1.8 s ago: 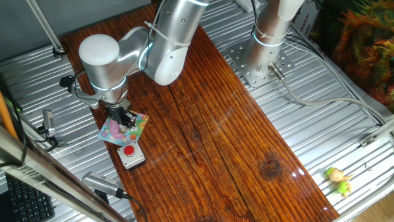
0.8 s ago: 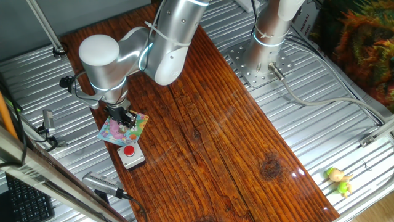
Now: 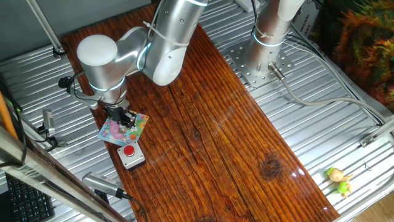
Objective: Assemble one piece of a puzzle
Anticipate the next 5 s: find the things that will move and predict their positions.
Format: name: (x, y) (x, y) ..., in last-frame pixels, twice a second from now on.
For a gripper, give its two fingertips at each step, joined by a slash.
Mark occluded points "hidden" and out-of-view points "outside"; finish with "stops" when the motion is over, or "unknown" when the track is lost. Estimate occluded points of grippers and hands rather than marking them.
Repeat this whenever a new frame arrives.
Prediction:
gripper: (129, 128)/(121, 124) (129, 128)/(121, 124) (128, 127)/(122, 124) (127, 127)/(122, 124) (127, 127)/(122, 124) (127, 127)/(122, 124) (126, 127)/(121, 124) (126, 126)/(121, 122) (122, 119)/(117, 115) (118, 117)/(114, 113) (117, 118)/(113, 113)

